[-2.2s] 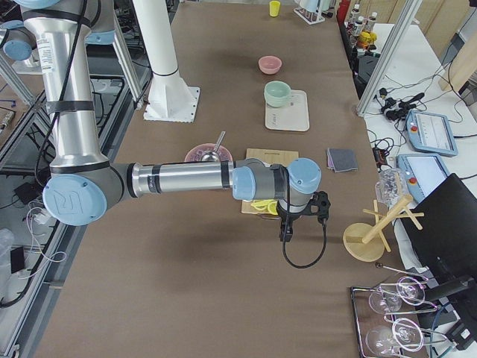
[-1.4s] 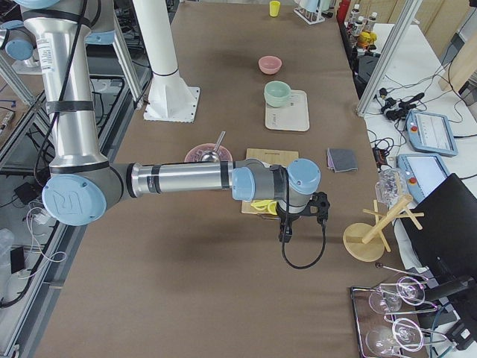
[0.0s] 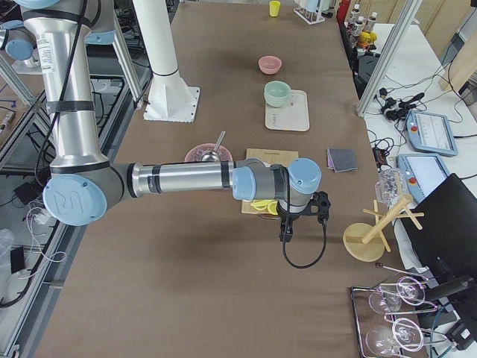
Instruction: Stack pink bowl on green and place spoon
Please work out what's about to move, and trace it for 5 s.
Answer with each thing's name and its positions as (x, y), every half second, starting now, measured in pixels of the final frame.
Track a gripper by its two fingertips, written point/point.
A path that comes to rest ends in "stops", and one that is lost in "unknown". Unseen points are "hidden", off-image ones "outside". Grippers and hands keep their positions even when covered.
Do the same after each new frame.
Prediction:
small pink bowl: (270, 65) (270, 65) (270, 65) (270, 65) (270, 65) (270, 65) (271, 66) (272, 63) (277, 61) (282, 60) (286, 58)
robot's left gripper: outside (281, 5)/(280, 11) (277, 28)/(279, 32) (271, 45)/(272, 51) (270, 53)/(271, 59) (270, 59)/(270, 60) (269, 61)/(269, 61) (269, 57)/(269, 57) (272, 56)/(273, 56) (276, 55)/(276, 55) (281, 53)/(281, 53)
robot's right gripper: (283, 211)/(283, 236) (284, 209)/(284, 235) (284, 208)/(284, 233) (283, 208)/(283, 233) (283, 208)/(283, 233) (283, 208)/(282, 233) (283, 207)/(283, 232) (285, 205)/(285, 230) (295, 176)/(297, 198) (293, 149)/(292, 167) (288, 157)/(287, 172)

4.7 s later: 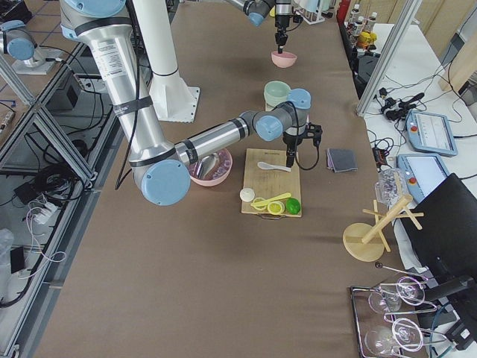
small pink bowl: (284, 59) (287, 57) (288, 57) (288, 58) (287, 60) (284, 66) (281, 71) (279, 77) (279, 82) stops
white spoon: (272, 166) (272, 166) (272, 167) (271, 167) (272, 166) (274, 162) (276, 158) stops
robot's left gripper: (278, 55)/(278, 55) (281, 52)/(282, 52) (281, 52)/(281, 52) (281, 53)/(281, 53) (281, 54)/(281, 54) (280, 54)/(281, 54) (276, 64)/(277, 65) (275, 73)/(275, 73) (275, 77)/(275, 77) stops
robot's right gripper: (290, 150)/(289, 167) (286, 159)/(286, 174) (280, 162)/(280, 176) (278, 164)/(278, 174) (277, 169)/(277, 172) (282, 162)/(282, 165) (284, 157)/(284, 160) stops

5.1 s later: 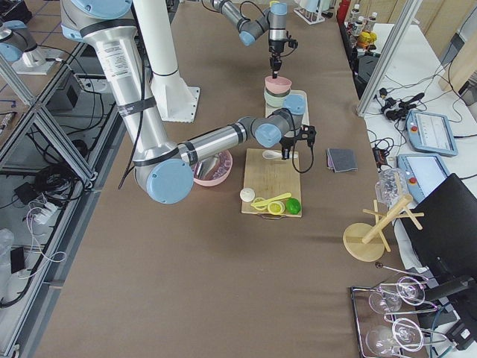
white spoon: (277, 155) (278, 149) (279, 137) (280, 124) (275, 98) (274, 85) (278, 84) (281, 83) (284, 85) (286, 89) (286, 91)
robot's left gripper: (273, 80)/(273, 80) (274, 80)/(275, 80) (274, 77)/(277, 80) (281, 65)/(286, 66) (285, 42)/(291, 44) (284, 35)/(290, 38) (284, 36)/(289, 39) (284, 36)/(289, 39) (284, 36)/(289, 39) (285, 37)/(290, 40) (286, 29)/(290, 32)
robot's right gripper: (284, 156)/(284, 159) (284, 156)/(284, 159) (284, 155)/(284, 158) (286, 135)/(286, 138) (282, 95)/(281, 98) (282, 87)/(282, 90) (285, 86)/(285, 88) (287, 84)/(287, 87) (287, 82)/(285, 87) (288, 75)/(285, 89) (288, 84)/(286, 99)

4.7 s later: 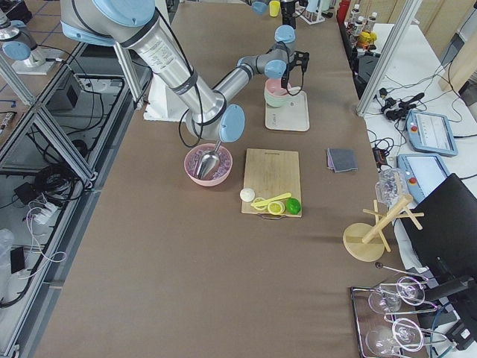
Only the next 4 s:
robot's left gripper: (285, 36)/(290, 39) (289, 22)/(293, 26) (288, 0)/(288, 7) outside/(274, 2) outside/(269, 4) outside/(269, 2) outside stops
robot's right gripper: (288, 73)/(285, 88) (287, 99)/(288, 113) (288, 144)/(293, 160) (289, 191)/(294, 213) (277, 211)/(279, 235) stops

